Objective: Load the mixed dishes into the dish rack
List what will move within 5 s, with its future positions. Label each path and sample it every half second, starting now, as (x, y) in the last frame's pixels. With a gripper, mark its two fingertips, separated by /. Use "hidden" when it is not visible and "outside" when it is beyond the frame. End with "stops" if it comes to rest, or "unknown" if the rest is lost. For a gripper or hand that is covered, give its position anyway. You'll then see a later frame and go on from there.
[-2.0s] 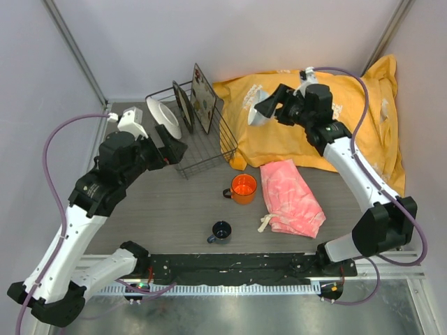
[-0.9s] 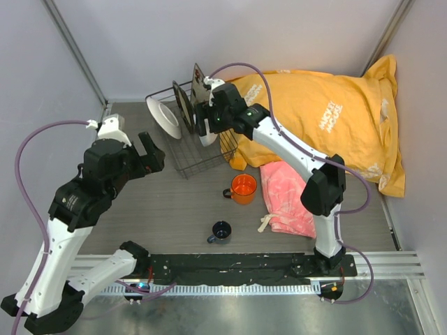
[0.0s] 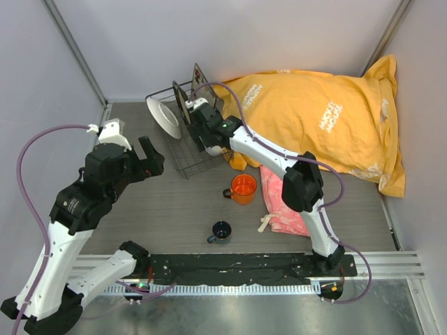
white bowl: (212, 144) hidden hidden hidden hidden hidden hidden (203, 149) stops
robot's left gripper: (134, 163)/(162, 156) (135, 165)/(163, 159) (135, 166)/(163, 159) (136, 167)/(164, 161) (136, 168)/(163, 162) (136, 170)/(163, 164) stops
robot's right gripper: (202, 145)/(219, 135) (203, 151)/(218, 139) (205, 152)/(218, 138) (204, 151)/(217, 137) (204, 151)/(217, 137) (202, 154)/(216, 138) (201, 159)/(215, 143) (192, 148)/(210, 134) (182, 140)/(193, 133) (180, 151)/(190, 145) (186, 148)/(196, 142)

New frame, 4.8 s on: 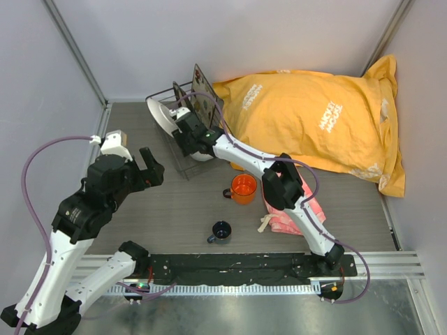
orange mug: (242, 189) (242, 189) (242, 189) (242, 189) (242, 189) (242, 189) (245, 183) (247, 176) (250, 169) (237, 143) (230, 125)
robot's left gripper: (135, 172)/(163, 167) (136, 173)/(163, 167) (140, 173)/(167, 168) (173, 173)/(198, 172) (193, 174)/(217, 176) (216, 176)/(239, 182) (227, 175)/(244, 181) (240, 178)/(240, 179) (242, 167)/(242, 167) (214, 127)/(214, 127) (219, 122)/(219, 122)
robot's right gripper: (184, 150)/(194, 144) (187, 147)/(198, 140) (193, 138)/(210, 130) (253, 156)/(272, 156) (257, 182)/(275, 183) (278, 168)/(295, 173) (282, 169)/(299, 174) (283, 169)/(300, 175) (292, 162)/(310, 169) (269, 148)/(278, 150) (257, 146)/(260, 146)

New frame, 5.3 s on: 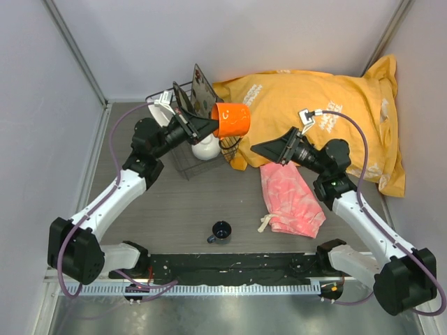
orange mug: (230, 121) (231, 124) (228, 123) (227, 123) (230, 114) (211, 114) (189, 135) (188, 135) (180, 135) (182, 142) (182, 147)
robot's left gripper: (220, 122)/(220, 122) (220, 126)/(221, 126) (219, 126)/(219, 126) (217, 132)/(217, 125) (204, 155)/(205, 143) (161, 146)/(177, 135) (124, 160)/(148, 146) (121, 164)/(146, 150) (120, 167)/(145, 153) (121, 171)/(145, 157) (122, 173)/(147, 159)
robot's right gripper: (251, 147)/(253, 147) (228, 146)/(231, 145) (228, 140)/(229, 139) (228, 140)/(229, 140) (236, 130)/(236, 130) (219, 130)/(221, 130) (198, 146)/(201, 145) (197, 145)/(200, 144) (187, 145)/(190, 144) (189, 153)/(192, 152) (188, 156)/(191, 155)

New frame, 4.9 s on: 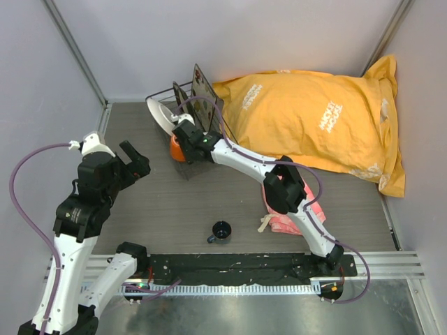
dark blue mug: (221, 232) (221, 232) (221, 232) (221, 232) (221, 232) (221, 232) (221, 232) (221, 232) (222, 231) (216, 206) (212, 184)
robot's left gripper: (122, 172)/(147, 159) (123, 173)/(148, 160) (124, 175)/(149, 161) (124, 175)/(149, 162) (127, 176)/(152, 163) (179, 196)/(203, 195) (199, 211)/(219, 216) (206, 217)/(222, 222) (214, 224)/(220, 225) (217, 218)/(218, 218) (193, 171)/(194, 171)
robot's right gripper: (188, 157)/(191, 155) (192, 157)/(194, 155) (190, 156)/(193, 155) (181, 156)/(194, 150) (185, 136)/(202, 130) (244, 149)/(263, 149) (250, 157)/(270, 157) (254, 158)/(273, 159) (255, 160)/(274, 161) (262, 158)/(281, 160) (238, 162)/(246, 164)

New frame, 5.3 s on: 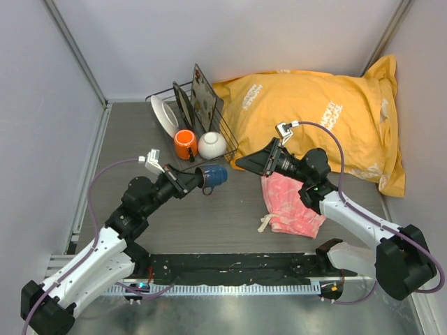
dark blue mug: (212, 177) (217, 170) (221, 167) (222, 166) (222, 165) (221, 165) (215, 152) (208, 138) (203, 135) (202, 147) (193, 153)
robot's left gripper: (203, 175)/(204, 175) (208, 167)/(209, 166) (214, 165)/(214, 165) (216, 164)/(217, 164) (216, 165)/(216, 164) (216, 164)/(216, 164) (207, 173)/(212, 166) (176, 188)/(189, 178) (158, 192)/(177, 181) (156, 193)/(176, 183) (150, 188)/(172, 178)
robot's right gripper: (236, 160)/(237, 162) (236, 162)/(236, 164) (232, 164)/(231, 166) (230, 165)/(228, 168) (228, 163)/(226, 167) (226, 162)/(224, 165) (228, 161)/(225, 164) (224, 134)/(234, 134) (200, 139)/(215, 131) (199, 148)/(210, 135) (193, 156)/(200, 142)

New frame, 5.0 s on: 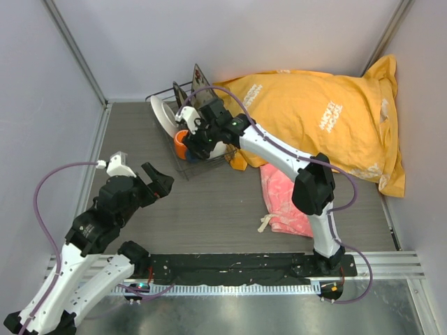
dark blue mug: (193, 153) (187, 158) (187, 160) (186, 160) (186, 160) (186, 160) (186, 160) (187, 160) (188, 160) stops
robot's right gripper: (193, 156)/(200, 142) (186, 163)/(192, 149) stops

